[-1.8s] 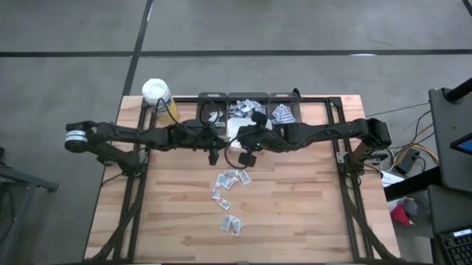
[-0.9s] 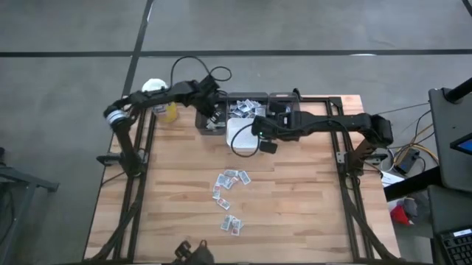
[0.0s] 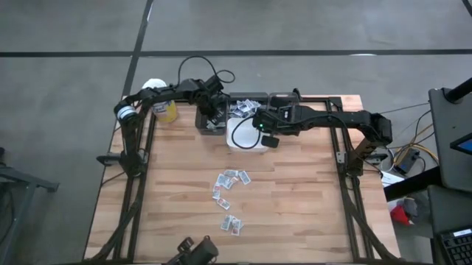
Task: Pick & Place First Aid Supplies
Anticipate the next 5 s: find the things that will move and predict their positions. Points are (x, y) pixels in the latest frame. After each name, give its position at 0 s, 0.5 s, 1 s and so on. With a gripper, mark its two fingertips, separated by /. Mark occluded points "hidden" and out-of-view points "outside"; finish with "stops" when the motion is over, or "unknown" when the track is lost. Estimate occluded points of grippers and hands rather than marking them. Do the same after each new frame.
white packet with red mark: (229, 183) (229, 183) (229, 183) (229, 183) (229, 183) hidden hidden hidden (229, 183) (227, 174) (211, 169)
robot's left gripper: (212, 114)/(215, 118) (210, 105)/(213, 111) (205, 128)/(207, 135) (201, 141)/(202, 147) (202, 141)/(203, 146) (202, 141)/(203, 147) (202, 142)/(203, 147) (202, 142)/(203, 147) (202, 142)/(203, 147) (203, 140)/(204, 146) (204, 144)/(203, 150)
robot's right gripper: (267, 122)/(268, 118) (264, 131)/(265, 128) (249, 162)/(248, 159) (245, 174)/(245, 171) (239, 181)/(237, 177) (238, 185)/(236, 180) (236, 185)/(234, 181) (239, 184)/(239, 182) (243, 183)/(243, 183) (236, 182)/(236, 182) (219, 169)/(219, 169)

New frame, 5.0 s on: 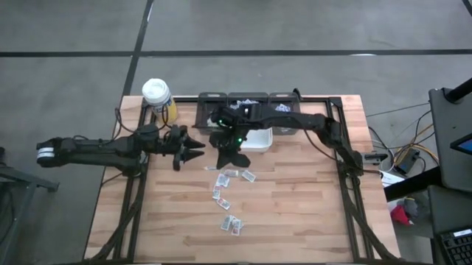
white packet with red mark: (211, 169) (209, 164) (207, 160) (206, 156) (206, 154) (207, 152) (208, 151) (209, 151) (209, 152) (216, 150) (226, 141)
robot's left gripper: (204, 144)/(203, 150) (204, 146)/(202, 153) (205, 144)/(203, 151) (210, 143)/(208, 151) (212, 150)/(210, 157) (209, 149)/(206, 156) (209, 144)/(206, 152) (210, 148)/(209, 149) (210, 149)/(210, 149) (213, 145)/(213, 145) (229, 139)/(229, 139)
robot's right gripper: (219, 169)/(219, 169) (215, 161)/(215, 161) (212, 157)/(212, 157) (212, 158)/(212, 158) (214, 157)/(214, 157) (214, 154)/(214, 154) (213, 153)/(213, 153) (212, 153)/(212, 153) (215, 152)/(215, 152) (237, 151)/(236, 150) (251, 138)/(251, 138)

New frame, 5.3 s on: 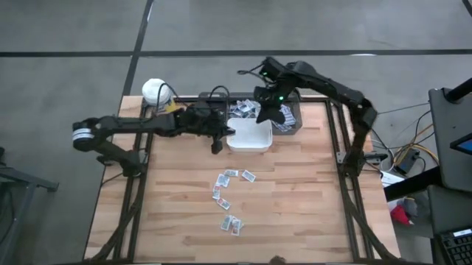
white packet with red mark: (235, 132) hidden hidden hidden hidden hidden hidden (245, 141) stops
robot's left gripper: (235, 131)/(235, 131) (245, 131)/(245, 131) (249, 132)/(249, 132) (251, 133)/(251, 133) (250, 132)/(250, 134) (247, 119)/(249, 126) (235, 130)/(235, 137) (226, 156)/(223, 164) (232, 169)/(229, 176) (237, 171)/(234, 179) (239, 172)/(237, 180)
robot's right gripper: (257, 125)/(257, 125) (268, 116)/(268, 116) (277, 116)/(277, 116) stops

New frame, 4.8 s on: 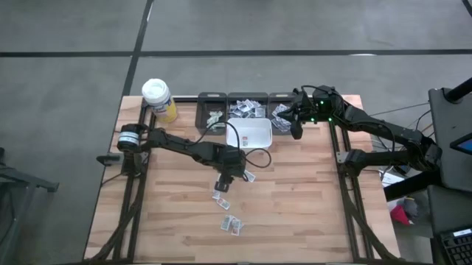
robot's left gripper: (239, 172)/(236, 179) (239, 173)/(237, 180) (237, 176)/(236, 179) (239, 175)/(239, 175) (241, 173)/(241, 173) (244, 164)/(244, 164) (249, 134)/(249, 134) (254, 128)/(254, 128) (253, 133)/(253, 133) (254, 136)/(254, 136) (254, 135)/(254, 137)

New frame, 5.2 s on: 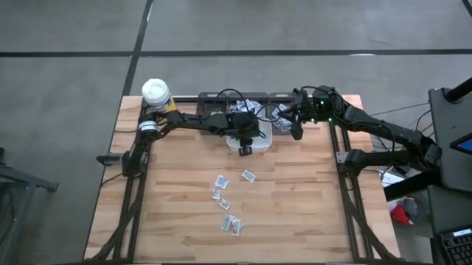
blue and white wipe packet: (222, 182) (222, 182) (222, 182) (222, 182) (222, 182) (222, 182) (222, 182) (222, 182) (236, 175) hidden hidden
robot's left gripper: (253, 134)/(254, 139) (252, 127)/(253, 133) (244, 131)/(245, 138) (230, 152)/(230, 159) (226, 172)/(225, 178) (231, 175)/(229, 181) (232, 176)/(229, 182) (230, 179)/(230, 179) (240, 172)/(240, 172) (250, 134)/(250, 134) (251, 96)/(251, 96)
robot's right gripper: (277, 115)/(277, 115) (291, 119)/(291, 119) (296, 130)/(296, 130) (299, 135)/(299, 135) stops

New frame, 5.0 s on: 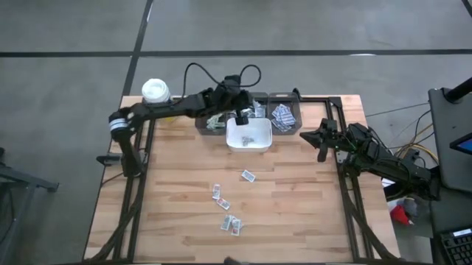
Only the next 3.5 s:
robot's left gripper: (251, 96)/(251, 96) (246, 97)/(246, 97) (245, 102)/(245, 102) (244, 102)/(244, 102) (237, 106)/(237, 110) (221, 151)/(219, 155) (213, 174)/(211, 179) (218, 178)/(216, 182)

